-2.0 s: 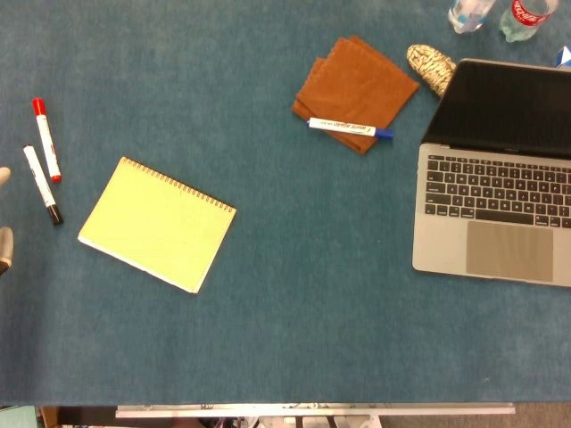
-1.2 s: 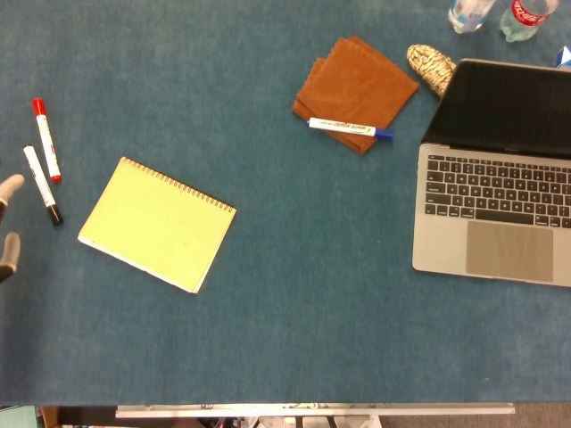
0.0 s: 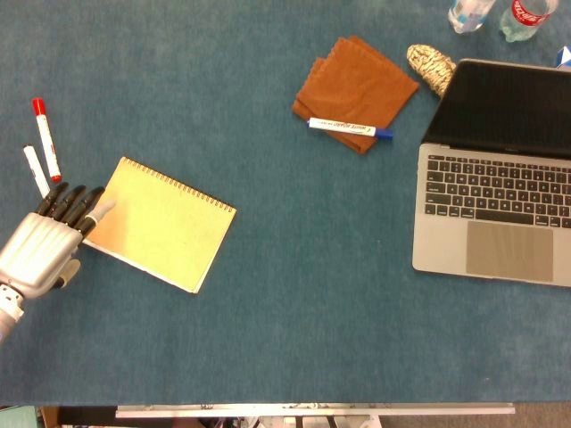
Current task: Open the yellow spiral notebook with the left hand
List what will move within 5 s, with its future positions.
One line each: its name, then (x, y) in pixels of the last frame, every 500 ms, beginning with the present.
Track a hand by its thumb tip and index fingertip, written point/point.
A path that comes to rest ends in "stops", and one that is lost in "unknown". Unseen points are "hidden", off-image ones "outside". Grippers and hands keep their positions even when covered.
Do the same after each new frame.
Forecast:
yellow spiral notebook: (159, 225) (159, 225) (159, 225) (165, 222) (177, 214) (186, 210) stops
five-fingered robot hand: (78, 262)/(113, 202) (80, 259)/(117, 201) (86, 254)/(121, 195) (97, 240)/(132, 184) (112, 219)/(146, 163) (120, 208)/(153, 148) (146, 222)/(180, 164) (203, 237)/(230, 190) (250, 246)/(249, 203) (262, 255)/(259, 214) (260, 277)/(259, 234)

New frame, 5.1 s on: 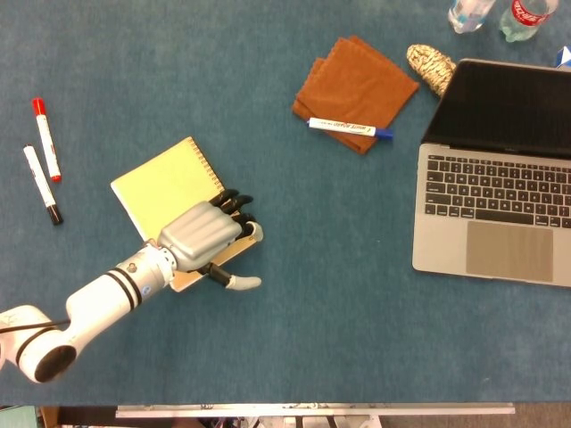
yellow spiral notebook: (185, 213) (165, 213) (165, 213) (165, 213) (165, 213) (166, 213) (178, 206) (193, 197) (195, 192) (188, 193) (157, 201)
five-fingered robot hand: (260, 282)/(259, 239) (234, 298)/(233, 254) (167, 255)/(215, 211) (123, 244)/(169, 200) (115, 249)/(159, 207) (123, 249)/(166, 207) (144, 243)/(181, 200) (166, 236)/(198, 192) (177, 233)/(207, 196) (173, 233)/(182, 224) (130, 239)/(135, 230)

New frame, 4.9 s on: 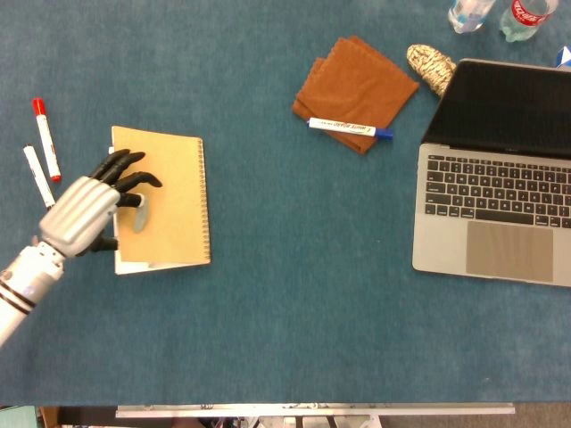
yellow spiral notebook: (161, 201) (149, 204) (165, 218) (180, 227) (190, 234) stops
five-fingered robot hand: (132, 239)/(137, 230) (138, 238)/(144, 231) (205, 237)/(221, 233) (246, 250)/(283, 229) (255, 253)/(303, 211) (231, 244)/(268, 189) (229, 252)/(261, 193) (268, 271)/(307, 215) (261, 271)/(301, 214) (198, 241)/(237, 182) (128, 223)/(155, 158)

